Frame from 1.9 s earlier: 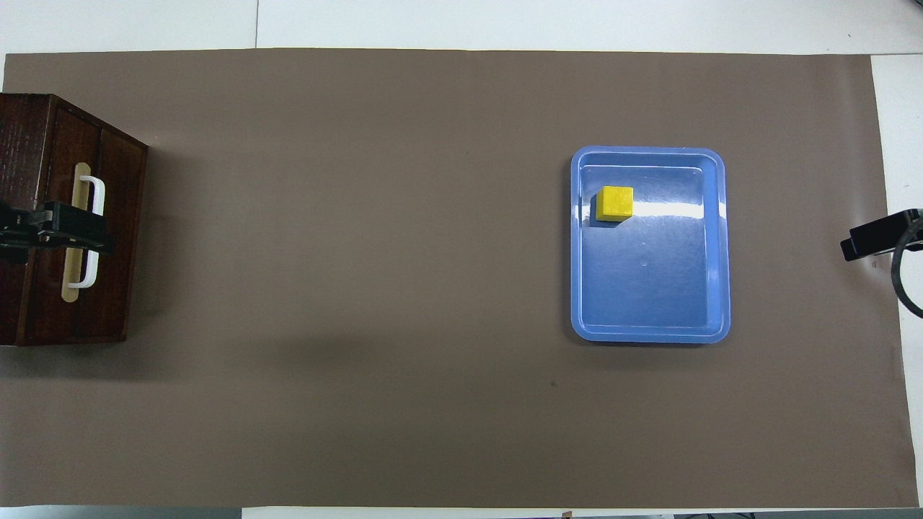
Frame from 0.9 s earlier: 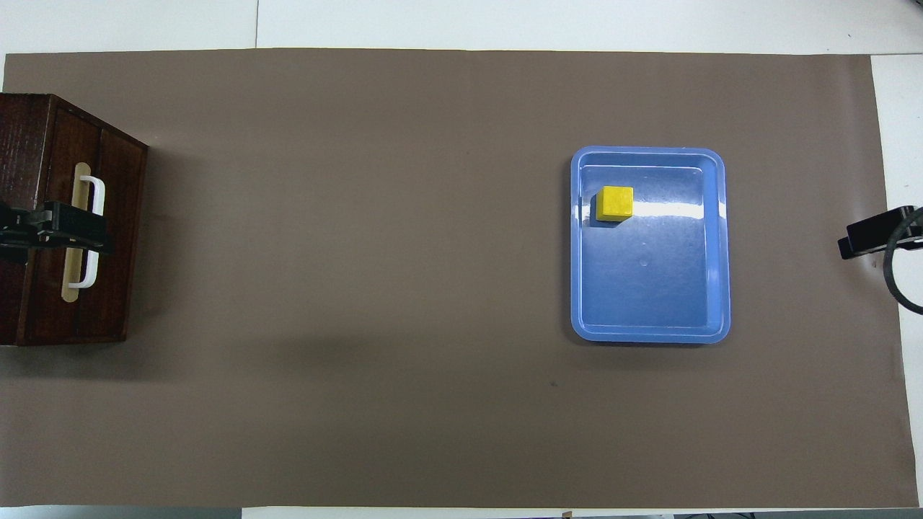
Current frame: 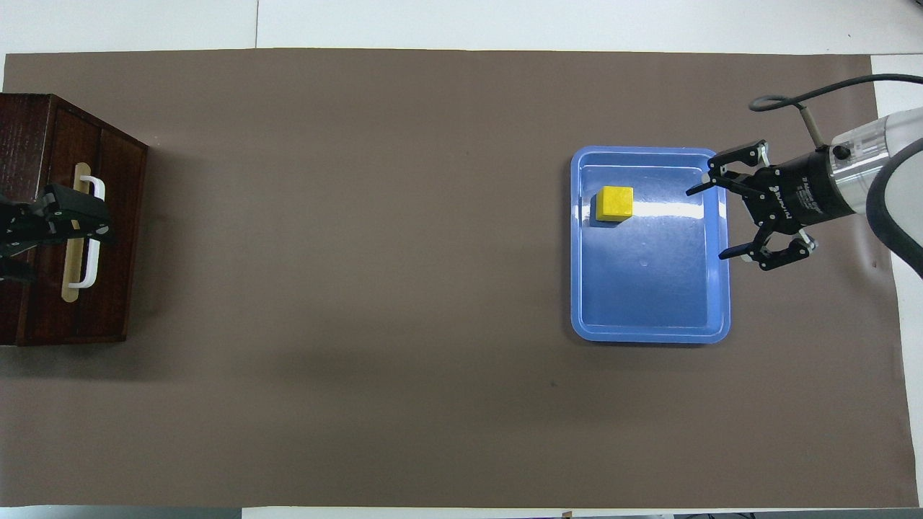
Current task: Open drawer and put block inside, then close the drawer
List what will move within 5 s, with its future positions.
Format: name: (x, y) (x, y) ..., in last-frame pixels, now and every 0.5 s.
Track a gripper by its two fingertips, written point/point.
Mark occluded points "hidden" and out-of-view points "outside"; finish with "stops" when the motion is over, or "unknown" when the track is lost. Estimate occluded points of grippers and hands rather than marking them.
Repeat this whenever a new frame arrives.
yellow block: (614, 203) (614, 203) (614, 203) (614, 203) (614, 203) (614, 203) (614, 203) (614, 203) (614, 203) (614, 201) (616, 183)
robot's left gripper: (110, 237)/(34, 273) (169, 242)/(98, 270) (180, 245)/(108, 263) (196, 237)/(125, 233) (167, 223)/(97, 209) (149, 226)/(80, 212) (143, 229)/(75, 216) (140, 233)/(72, 220) (147, 237)/(81, 224) (157, 241)/(93, 227) (168, 240)/(105, 225)
robot's right gripper: (719, 251)/(689, 193) (666, 240)/(654, 182) (643, 230)/(633, 177) (638, 223)/(629, 173) (632, 221)/(624, 172) (627, 223)/(619, 174) (619, 220)/(612, 181) (619, 221)/(612, 181) (622, 220)/(615, 180) (618, 216)/(613, 187) (618, 198)/(615, 168)

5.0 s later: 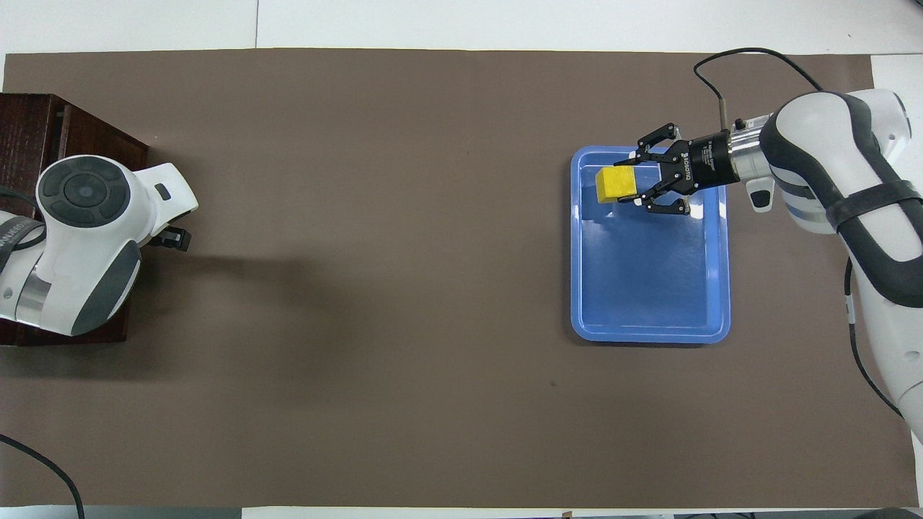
yellow block: (616, 183) (617, 174) (619, 167) (620, 169) (621, 169) (622, 169) (619, 174) (616, 177) (604, 182) (550, 195) (511, 203)
wooden drawer with white handle: (32, 226) (55, 226) (76, 226) (91, 226) (99, 226) stops
robot's left gripper: (168, 240)/(105, 225) (191, 243)/(129, 228) (212, 247)/(150, 233) (227, 251)/(166, 237) (237, 253)/(176, 239) (241, 254)/(180, 239) (241, 252)/(180, 237) (235, 235)/(170, 222) (271, 231)/(205, 239) (342, 235)/(297, 285) (368, 212)/(359, 279)
robot's right gripper: (618, 198)/(615, 168) (614, 182)/(609, 148) (625, 185)/(618, 149) (626, 186)/(619, 149) (626, 186)/(619, 149) (626, 186)/(620, 149) (623, 192)/(618, 156) (620, 195)/(614, 159) (609, 199)/(602, 163) (554, 212)/(547, 176) (524, 215)/(518, 178)

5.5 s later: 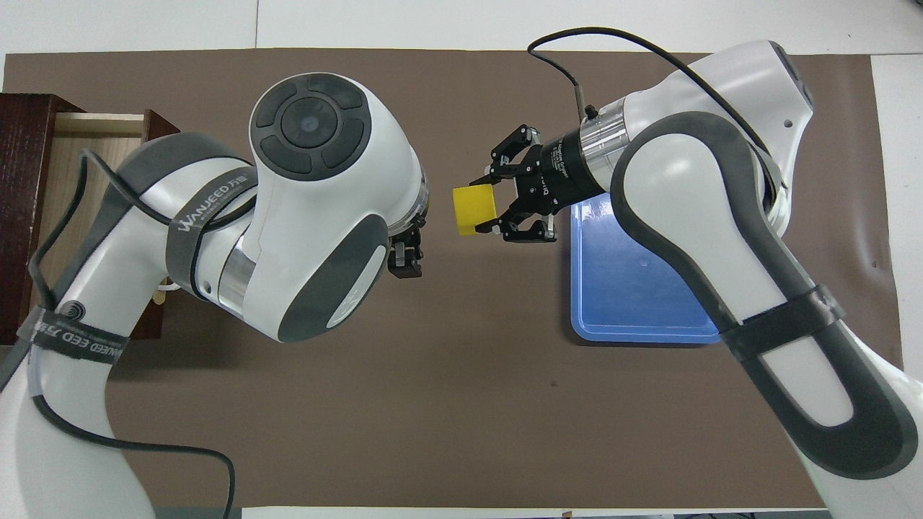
yellow block: (475, 209) (462, 209) (458, 209) (453, 212) (450, 215) (450, 215) (450, 214) (447, 216) (447, 216) (448, 218) (424, 225)
robot's left gripper: (408, 185)/(413, 252) (422, 188)/(428, 253) (423, 193)/(429, 258) (425, 194)/(431, 256) (422, 197)/(428, 260) (428, 192)/(434, 258) (434, 194)/(441, 259) (430, 201)/(435, 241) (430, 201)/(435, 239) (432, 202)/(437, 240) (417, 210)/(417, 248)
robot's right gripper: (481, 226)/(475, 189) (468, 227)/(463, 190) (465, 225)/(460, 188) (455, 232)/(450, 194) (455, 232)/(450, 194) (455, 232)/(450, 194) (455, 230)/(449, 193) (453, 234)/(447, 197) (453, 234)/(447, 196) (466, 236)/(459, 172) (516, 211)/(511, 146)

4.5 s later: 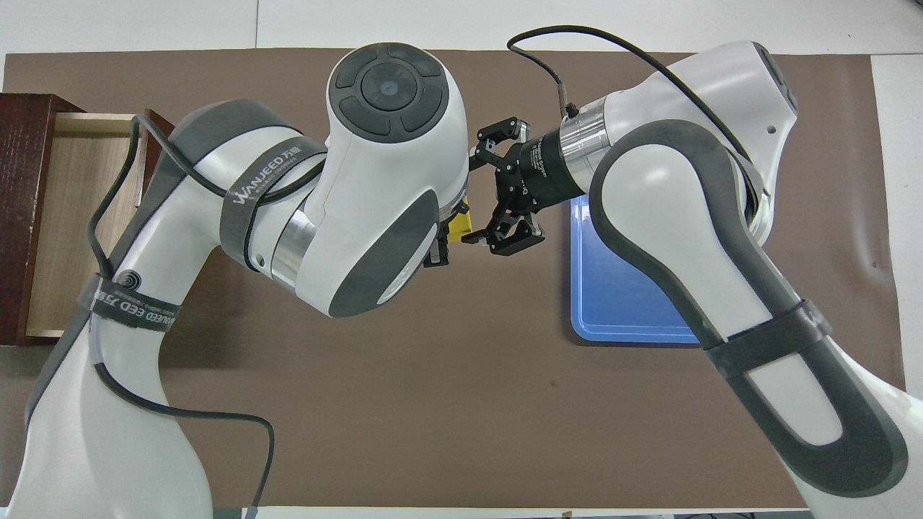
yellow block: (450, 218) (426, 225) (266, 198) (118, 183) (93, 201) (99, 216) (107, 223) (114, 227) stops
robot's left gripper: (432, 202)/(437, 240) (421, 210)/(421, 248) (276, 168)/(271, 209) (83, 163)/(77, 204) (85, 187)/(80, 225) (88, 198)/(84, 234) (103, 207)/(99, 242) (112, 212)/(108, 246) stops
robot's right gripper: (466, 236)/(459, 173) (506, 215)/(501, 150) (632, 213)/(601, 154) (740, 220)/(682, 191) (843, 208)/(768, 213) (916, 244)/(828, 256) (908, 245)/(824, 253) (905, 244)/(822, 249) (910, 243)/(826, 247) stops

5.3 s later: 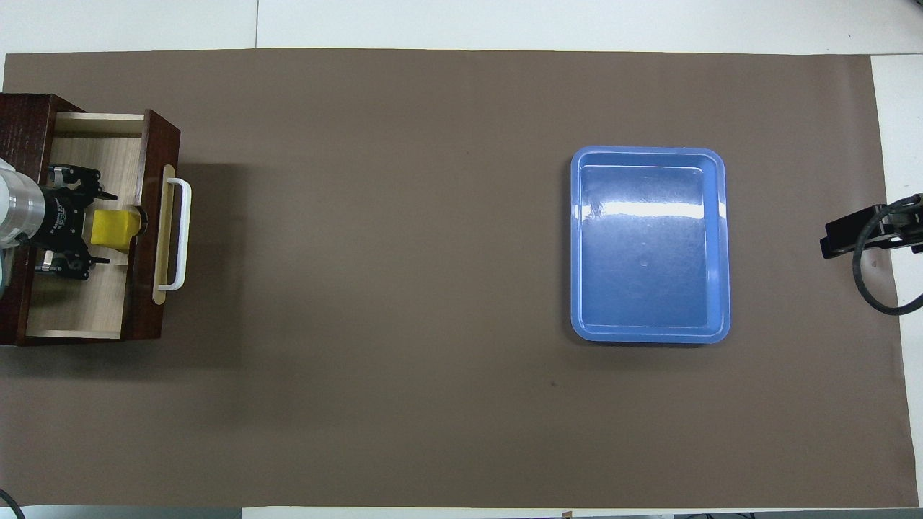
yellow block: (115, 228) (115, 228) (115, 228) (115, 228) (115, 228) hidden (108, 228) (91, 229) hidden hidden hidden
wooden drawer with white handle: (104, 226) (104, 226) (104, 226) (104, 226) (104, 226) (104, 226) (98, 227) (67, 227) (29, 226) stops
robot's left gripper: (109, 200)/(103, 258) (79, 193)/(72, 256) (39, 175)/(22, 245) (44, 175)/(0, 238) (120, 178)/(80, 240) (188, 192)/(165, 252) (171, 185)/(153, 243) (134, 184)/(118, 241) (78, 181)/(64, 239) stops

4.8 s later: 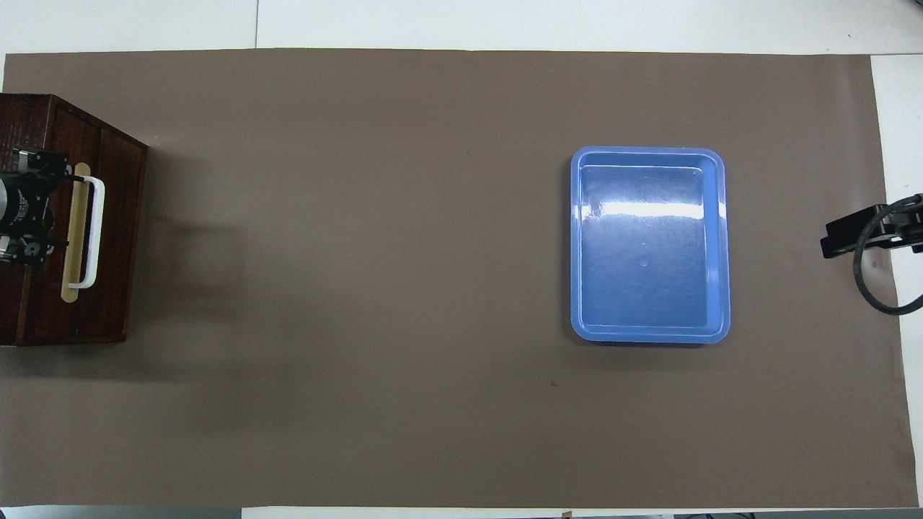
robot's left gripper: (74, 181)/(61, 240) (75, 181)/(54, 242) (81, 211)/(26, 263) (81, 229)/(13, 262) (83, 223)/(14, 254) (90, 222)/(19, 249) (103, 214)/(26, 229) (125, 228)/(48, 238) (122, 237)/(46, 233) stops

